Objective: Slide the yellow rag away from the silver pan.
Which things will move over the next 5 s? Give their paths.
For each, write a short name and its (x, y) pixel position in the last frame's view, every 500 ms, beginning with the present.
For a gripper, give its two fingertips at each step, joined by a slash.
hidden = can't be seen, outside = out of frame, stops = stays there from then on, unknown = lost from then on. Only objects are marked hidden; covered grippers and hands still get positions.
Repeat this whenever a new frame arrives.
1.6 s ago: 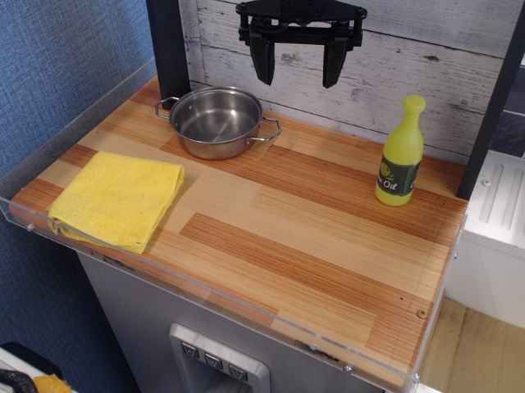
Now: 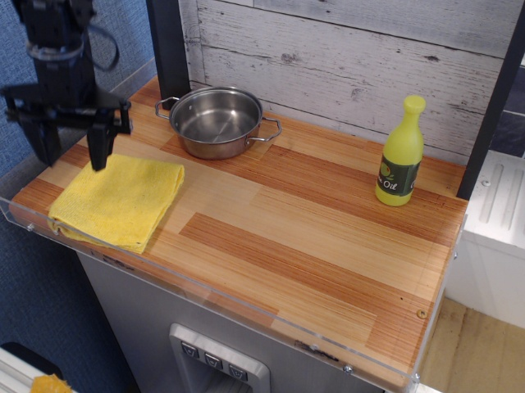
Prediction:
yellow rag: (118, 199) (127, 199) (136, 200) (166, 213) (210, 235) (250, 255) (265, 260) stops
black robot gripper: (49, 165)/(98, 170) (74, 183)/(106, 186) (98, 200)/(114, 202) (132, 219)/(142, 221) (174, 239)/(185, 241) (212, 257)/(223, 259) (217, 249)/(238, 253) (195, 209)/(241, 217) (172, 164)/(236, 174) (150, 135)/(215, 141) (128, 106)/(194, 108)

